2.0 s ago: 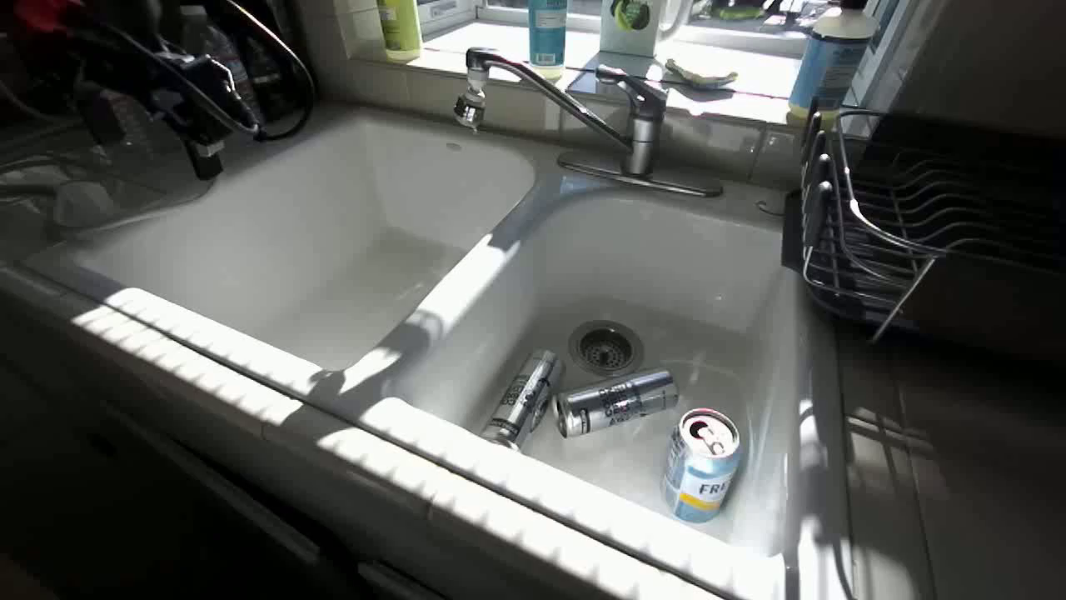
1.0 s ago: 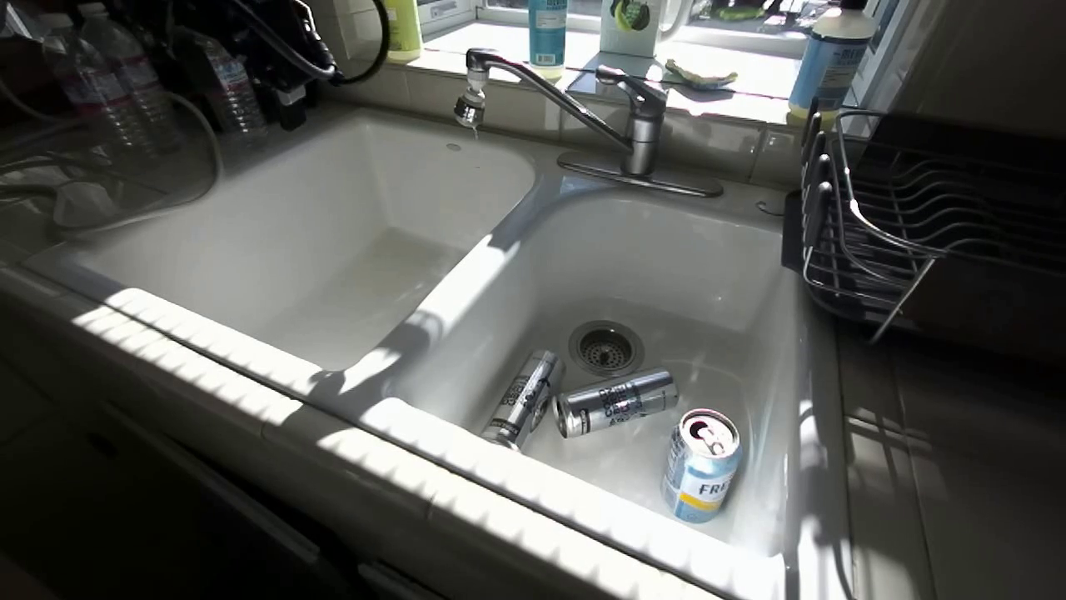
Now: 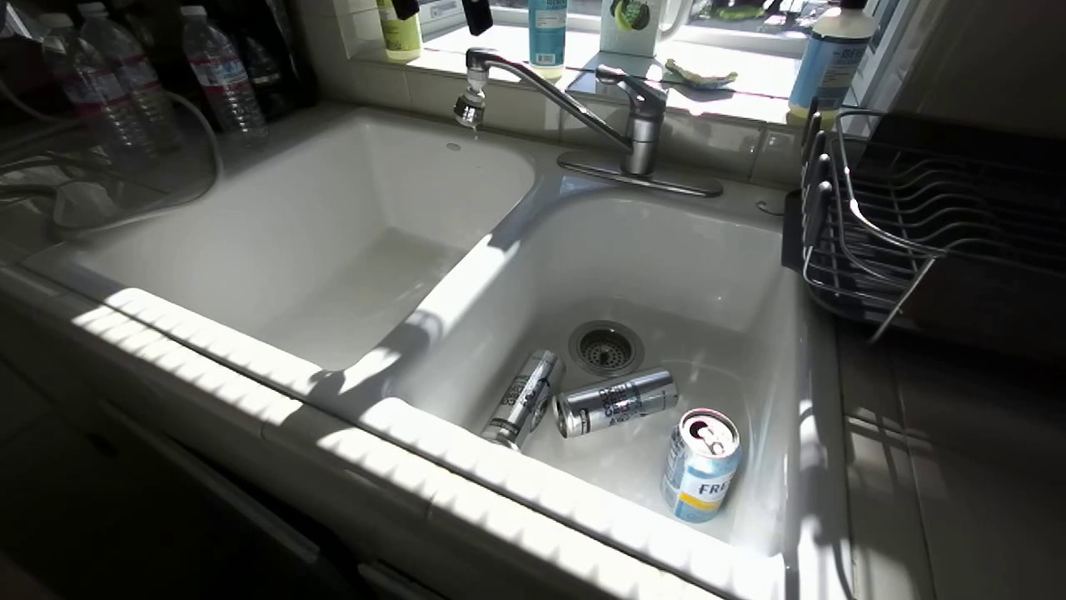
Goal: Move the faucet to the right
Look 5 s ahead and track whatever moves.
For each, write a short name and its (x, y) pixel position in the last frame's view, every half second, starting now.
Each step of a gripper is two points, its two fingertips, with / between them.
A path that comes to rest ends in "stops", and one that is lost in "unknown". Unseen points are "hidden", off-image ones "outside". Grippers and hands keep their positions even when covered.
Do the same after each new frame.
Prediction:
gripper: (481, 28)/(413, 16) (516, 48)/(457, 31) (523, 64)/(475, 41) (517, 75)/(481, 47) (503, 85)/(477, 56) (494, 82)/(471, 54) (495, 81)/(472, 52) (497, 82)/(475, 53) (502, 86)/(479, 56) (503, 91)/(478, 57) (510, 94)/(475, 60)

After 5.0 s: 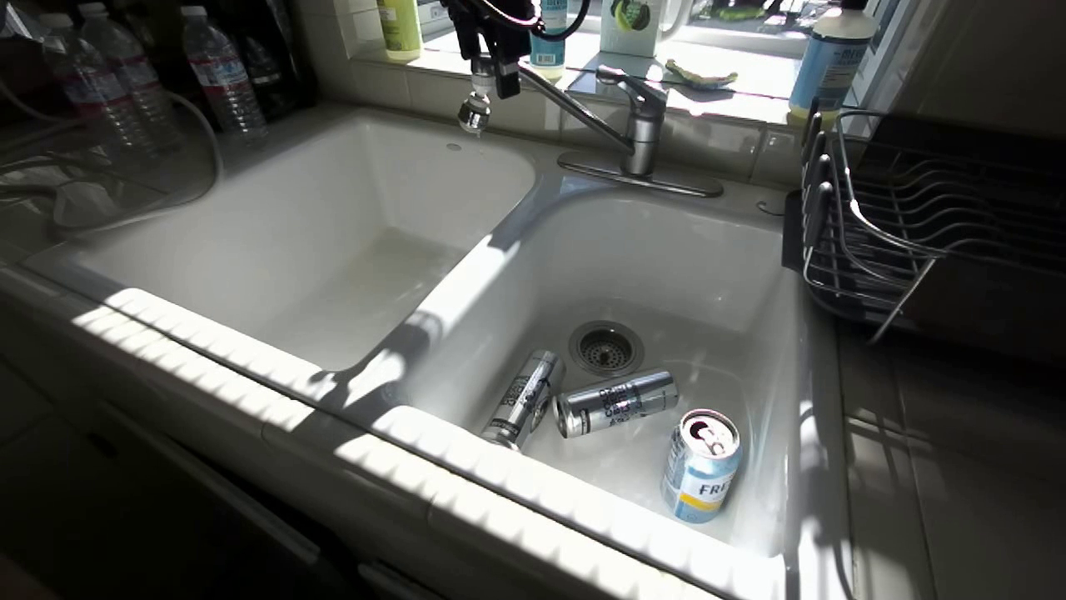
chrome faucet spout: (550, 98) (553, 102) (560, 107) (569, 112) (581, 119) (592, 127) (608, 133) (621, 138) stops
gripper: (510, 94)/(475, 60) (523, 100)/(479, 67) (542, 105)/(490, 75) (567, 121)/(509, 92) (599, 147)/(537, 118) (625, 154)/(557, 125) (661, 163)/(583, 136) (689, 173)/(605, 145) (681, 122)/(589, 97) outside outside

